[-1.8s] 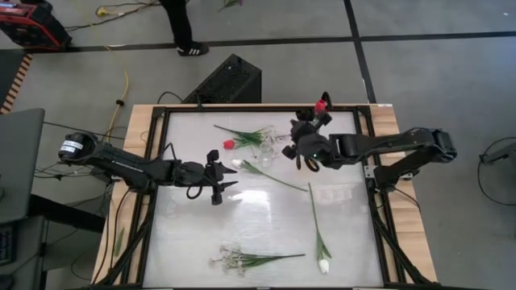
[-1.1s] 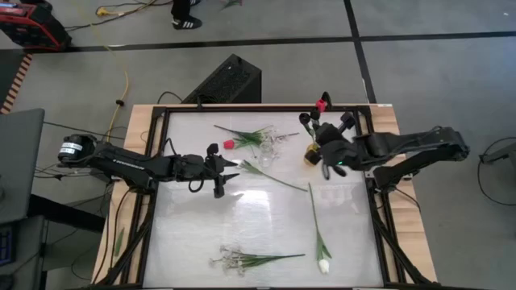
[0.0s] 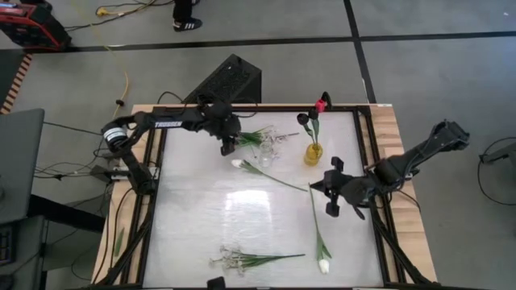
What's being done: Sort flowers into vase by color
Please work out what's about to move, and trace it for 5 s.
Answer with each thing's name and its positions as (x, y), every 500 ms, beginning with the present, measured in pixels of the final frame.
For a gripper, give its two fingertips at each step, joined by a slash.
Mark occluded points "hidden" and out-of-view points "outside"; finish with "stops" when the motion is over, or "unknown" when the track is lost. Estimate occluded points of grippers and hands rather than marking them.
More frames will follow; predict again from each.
red tulip: (256, 140) (256, 140) (254, 140) (243, 142) (233, 143) (231, 155) (235, 174) (240, 189) (241, 188) (244, 190) (258, 190)
bunch of small white flowers: (256, 138) (256, 138) (256, 137) (256, 128) (256, 118) stops
robot's left gripper: (238, 137)/(239, 143) (236, 141)/(237, 148) (232, 145)/(232, 146) (221, 143)/(221, 144) (205, 139)/(205, 140) (205, 159)/(206, 160) (212, 181)/(212, 182) (215, 195)/(215, 196) (216, 194)/(216, 195) (223, 195)/(223, 199) (231, 170)/(230, 180)
robot's right gripper: (310, 186)/(310, 185) (311, 188)/(311, 187) (311, 187)/(311, 186) (311, 187)/(311, 186) (306, 190)/(306, 188) (283, 201)/(283, 199) (260, 191)/(260, 188) (253, 191)/(252, 180) (254, 186)/(254, 178) (258, 186)/(258, 185) (274, 193)/(274, 192)

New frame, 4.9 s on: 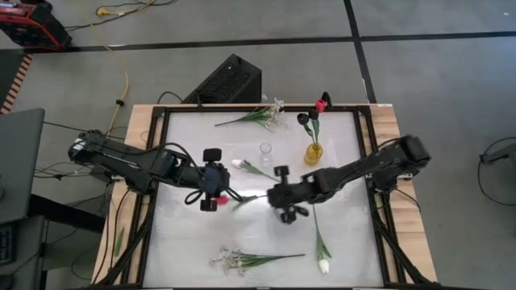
red tulip: (250, 198) (290, 158) (330, 118) (330, 112) (321, 116) (317, 127) (314, 133) stops
robot's left gripper: (230, 175)/(229, 185) (237, 164)/(236, 174) (241, 168)/(240, 178) (240, 170)/(239, 179) (239, 172)/(238, 181) (239, 174)/(238, 184) (239, 174)/(238, 183) (239, 175)/(238, 184) (246, 187)/(244, 195) stops
robot's right gripper: (268, 195)/(268, 195) (303, 163)/(303, 163) (323, 125)/(323, 125) (316, 126)/(316, 126) (313, 129)/(315, 127) (311, 136)/(317, 127) (321, 149)/(326, 137) (319, 200)/(314, 187) (319, 231)/(310, 222) (322, 239)/(315, 235) (319, 238)/(319, 238)

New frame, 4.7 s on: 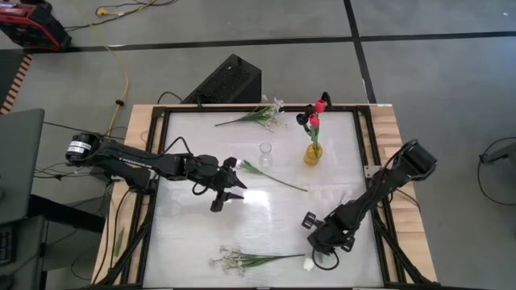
white tulip: (322, 238) (306, 241) (278, 208) (267, 188) (258, 162) (251, 118) (258, 114) (258, 126) stops
robot's left gripper: (247, 188)/(244, 197) (252, 197)/(248, 206) (267, 196)/(264, 206) (269, 188)/(267, 197) (264, 175)/(264, 176) (259, 127)/(259, 127) (266, 128)/(266, 128) (266, 133)/(267, 136) (250, 140)/(251, 150) (224, 154)/(225, 165) (229, 170)/(229, 181)
robot's right gripper: (320, 238)/(319, 237) (307, 239)/(307, 239) (274, 206)/(274, 206) (265, 186)/(265, 186) (268, 183)/(267, 175) (282, 190)/(281, 178) (287, 191)/(287, 181) (286, 192)/(286, 182) (279, 184)/(282, 176) (271, 181)/(274, 173) (277, 184)/(278, 181)

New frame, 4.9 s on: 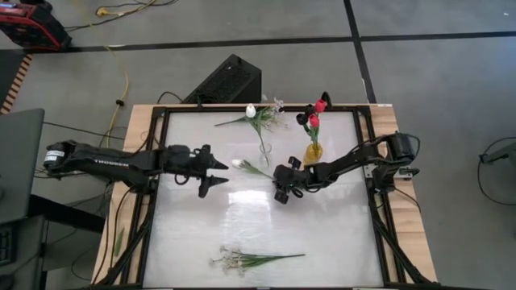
white tulip: (263, 173) (254, 195) (247, 189) (244, 183) (244, 184) (242, 174) (253, 147) (261, 133) (265, 150) (268, 153) (268, 153)
robot's left gripper: (229, 169)/(229, 179) (228, 172)/(228, 183) (235, 176)/(234, 189) (261, 173)/(262, 188) (260, 177)/(261, 187) (259, 174)/(259, 174) (263, 142)/(263, 142) (266, 133)/(266, 133) (267, 146)/(268, 151) (238, 153)/(240, 164) (231, 172)/(232, 184)
robot's right gripper: (275, 182)/(277, 177) (273, 198)/(273, 197) (260, 196)/(260, 196) (259, 190)/(259, 190) (260, 191)/(259, 191) (260, 192)/(259, 183) (283, 192)/(284, 179) (287, 199)/(287, 185) (280, 212)/(280, 198) (287, 244)/(283, 230) (283, 268)/(278, 254)

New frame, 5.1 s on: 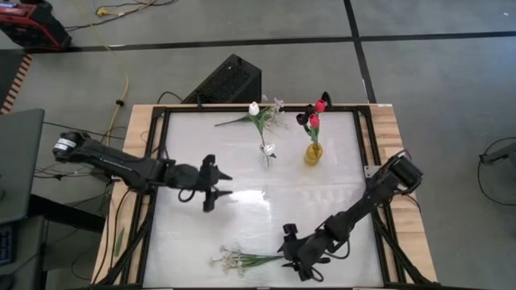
bunch of small white flowers: (249, 259) (252, 258) (252, 233) (237, 195) (232, 199) (234, 203) (212, 184) (204, 184) (202, 183) (210, 178) (210, 152)
robot's left gripper: (233, 179)/(233, 191) (233, 194)/(233, 207) (237, 183)/(239, 194) (254, 184)/(254, 196) (257, 189)/(256, 201) (237, 176)/(238, 186) (237, 182)/(235, 194) (237, 186)/(234, 199) (236, 189)/(235, 195) (237, 191)/(237, 191) (233, 160)/(233, 160)
robot's right gripper: (282, 268)/(278, 253) (286, 258)/(284, 253) (281, 230)/(281, 229) (271, 197)/(271, 196) (258, 203)/(258, 202) (266, 201)/(266, 199) (246, 195)/(246, 194) (240, 195)/(240, 194) (240, 194)/(240, 193) (239, 196)/(240, 188) (269, 200)/(269, 188)

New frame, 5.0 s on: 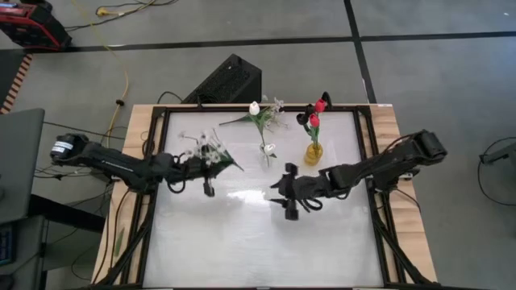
bunch of small white flowers: (210, 152) (232, 135) (250, 123) (253, 131) (252, 138) (251, 141) stops
robot's left gripper: (233, 160)/(233, 160) (250, 140)/(250, 140) (264, 134)/(264, 134) (264, 135)/(265, 137) (259, 144)/(260, 152) (231, 148)/(232, 159) (210, 123)/(213, 135) (211, 94)/(215, 104) (229, 115)/(231, 123) (236, 119)/(237, 127) (231, 118)/(231, 119)
robot's right gripper: (269, 200)/(269, 188) (284, 204)/(285, 193) (287, 204)/(287, 195) (288, 209)/(289, 200) (288, 210)/(289, 201) (289, 211)/(289, 201) (290, 215)/(290, 205) (290, 215)/(290, 205) (289, 210)/(289, 201) (289, 210)/(290, 201) (294, 217)/(294, 207)

